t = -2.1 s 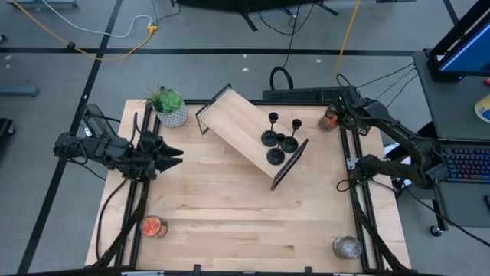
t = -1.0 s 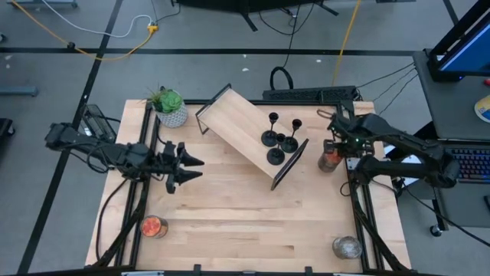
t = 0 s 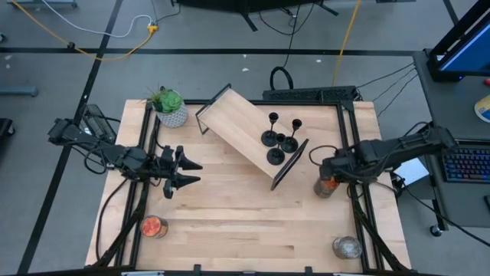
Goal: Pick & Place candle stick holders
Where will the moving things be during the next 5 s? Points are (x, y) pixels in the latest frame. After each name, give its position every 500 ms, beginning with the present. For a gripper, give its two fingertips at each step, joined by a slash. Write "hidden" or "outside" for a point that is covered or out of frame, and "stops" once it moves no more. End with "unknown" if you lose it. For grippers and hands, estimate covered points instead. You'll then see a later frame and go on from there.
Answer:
glass jar candle with orange top: (326, 186) (327, 188) (313, 197) (293, 218) (270, 223) (259, 226) (259, 230) (262, 234) stops
robot's left gripper: (203, 168)/(200, 179) (203, 168)/(200, 179) (206, 168)/(204, 178) (212, 177)/(210, 189) (216, 193)/(215, 206) (226, 212)/(224, 225) (242, 225)/(242, 238) (251, 232)/(250, 253) (254, 230)/(253, 249) (258, 225)/(257, 244) (258, 226)/(259, 245)
robot's right gripper: (339, 181)/(339, 181) (341, 183)/(341, 183) (326, 194)/(326, 194) (304, 215)/(304, 215) (281, 217)/(281, 217) (266, 216)/(266, 216) (268, 220)/(268, 220) (266, 222)/(266, 222) (267, 224)/(267, 224) (265, 225)/(265, 225) (261, 223)/(261, 223)

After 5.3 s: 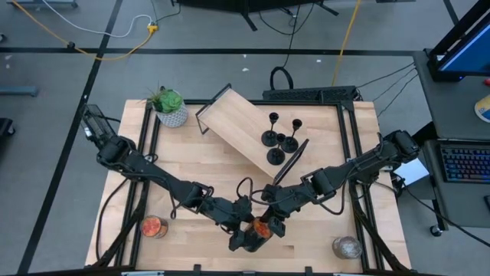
glass jar candle with orange top: (257, 234) (256, 230) (256, 228) (256, 228) (251, 224) (246, 218) (241, 175) (236, 132) (230, 90) stops
robot's left gripper: (260, 225)/(260, 244) (260, 223)/(261, 243) (260, 222)/(261, 243) (261, 224)/(261, 241) (251, 232)/(252, 249) (252, 213)/(257, 232) (230, 149)/(245, 164) (226, 108)/(242, 119) (230, 81)/(244, 91) (232, 77)/(246, 87) (234, 80)/(247, 88)
robot's right gripper: (260, 221)/(260, 221) (257, 217)/(257, 217) (256, 218)/(256, 218) (256, 218)/(256, 218) (258, 221)/(258, 220) (273, 219)/(273, 218) (292, 222)/(292, 221) (297, 205)/(298, 204) (306, 193)/(306, 192) (307, 185)/(307, 184) (307, 185)/(307, 185)

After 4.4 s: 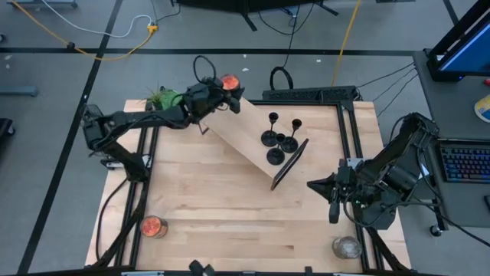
robot's left gripper: (230, 78)/(243, 87) (233, 79)/(246, 87) (232, 82)/(245, 90) (231, 84)/(244, 93) (230, 84)/(244, 92) (231, 84)/(246, 93) (227, 78)/(242, 87) (225, 91)/(239, 104) (223, 139)/(231, 155) (216, 168)/(220, 189) (214, 173)/(220, 194)
robot's right gripper: (307, 185)/(307, 184) (307, 185)/(307, 185) (308, 182)/(308, 182) (309, 180)/(309, 180) (309, 180)/(309, 180) (309, 181)/(309, 181) (309, 184)/(309, 184) (310, 194)/(310, 194) (310, 197)/(310, 197) (323, 226)/(323, 226) (357, 235)/(357, 234)

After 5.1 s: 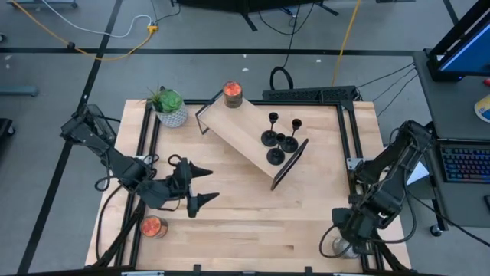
glass jar candle with silver top: (347, 248) (347, 248) (347, 248) (347, 248) (345, 249) (342, 251) (339, 253) (319, 247) (295, 236) (273, 233) (263, 228)
robot's left gripper: (214, 172)/(220, 193) (214, 168)/(221, 189) (214, 169)/(220, 189) (214, 171)/(220, 192) (214, 172)/(220, 193) (216, 175)/(219, 198) (216, 175)/(219, 198) (218, 179)/(222, 201) (231, 193)/(233, 216) (244, 200)/(245, 221) (256, 213)/(255, 236)
robot's right gripper: (357, 235)/(357, 234) (349, 238)/(350, 229) (349, 245)/(350, 234) (347, 245)/(348, 235) (349, 247)/(350, 239) (349, 244)/(350, 242) (348, 242)/(348, 242) (329, 239)/(329, 239) (303, 225)/(303, 225) (279, 221)/(279, 221) (268, 213)/(268, 213)

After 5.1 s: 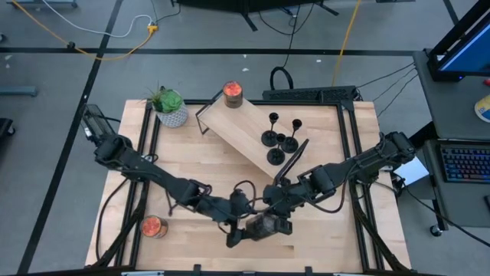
glass jar candle with silver top: (262, 227) (263, 227) (262, 224) (259, 226) (248, 215) (228, 174) (212, 139) (212, 116) (222, 107) (220, 105) (217, 106)
robot's left gripper: (258, 214)/(258, 236) (268, 215)/(268, 237) (269, 211)/(272, 232) (268, 216)/(269, 235) (256, 216)/(260, 235) (236, 168)/(248, 184) (207, 122)/(226, 132) (200, 105)/(219, 109) (219, 94)/(236, 100) (218, 96)/(233, 102) (215, 98)/(230, 104)
robot's right gripper: (268, 214)/(268, 214) (267, 213)/(267, 213) (262, 211)/(262, 211) (261, 214)/(261, 214) (268, 222)/(268, 218) (287, 241)/(287, 240) (302, 241)/(302, 241) (311, 221)/(311, 221) (312, 214)/(312, 214) (314, 210)/(314, 210) (315, 208)/(315, 207)

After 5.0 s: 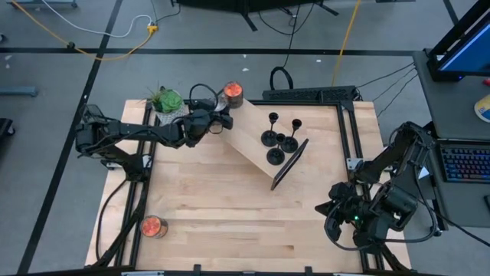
robot's left gripper: (215, 98)/(230, 104) (213, 99)/(229, 106) (213, 100)/(229, 107) (209, 94)/(226, 101) (203, 85)/(220, 95) (206, 120)/(219, 133) (208, 160)/(216, 171) (174, 197)/(185, 206) (155, 203)/(168, 213) (154, 205)/(167, 214) (151, 209)/(165, 218)
robot's right gripper: (315, 208)/(315, 207) (314, 206)/(314, 206) (314, 207)/(314, 206) (314, 207)/(314, 207) (314, 207)/(314, 207) (314, 207)/(314, 207) (313, 208)/(313, 208) (310, 210)/(310, 209) (311, 200)/(311, 200) (300, 198)/(300, 198) (308, 176)/(308, 176)

